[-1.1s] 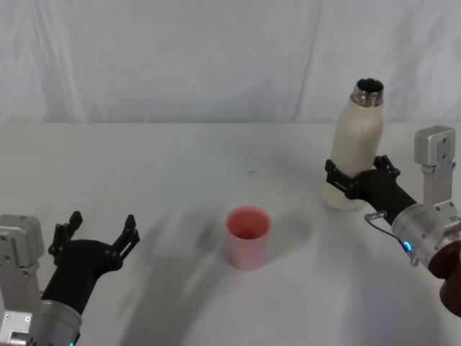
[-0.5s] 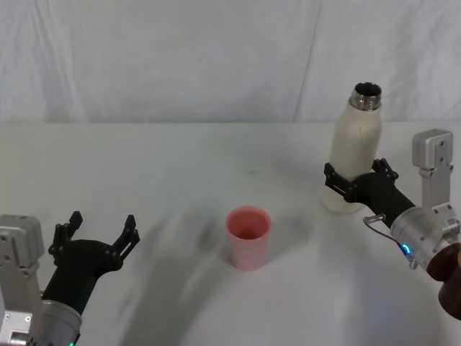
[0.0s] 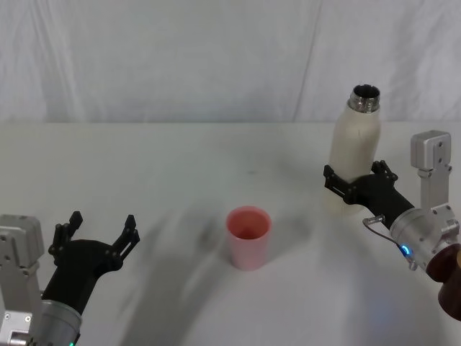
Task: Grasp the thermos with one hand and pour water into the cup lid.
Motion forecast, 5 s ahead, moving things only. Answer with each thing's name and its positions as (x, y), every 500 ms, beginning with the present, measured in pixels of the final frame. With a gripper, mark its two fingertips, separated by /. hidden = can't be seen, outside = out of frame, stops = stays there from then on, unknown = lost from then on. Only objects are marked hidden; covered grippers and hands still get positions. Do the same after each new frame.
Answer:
robot's right gripper: (326, 165)/(362, 156) (326, 165)/(362, 157) (326, 165)/(363, 156) (326, 165)/(363, 156) (331, 165)/(368, 155) (335, 175)/(372, 164) (347, 184)/(386, 172) (353, 188)/(393, 177) (347, 199)/(388, 187) (342, 207)/(383, 194) (340, 207)/(381, 194)

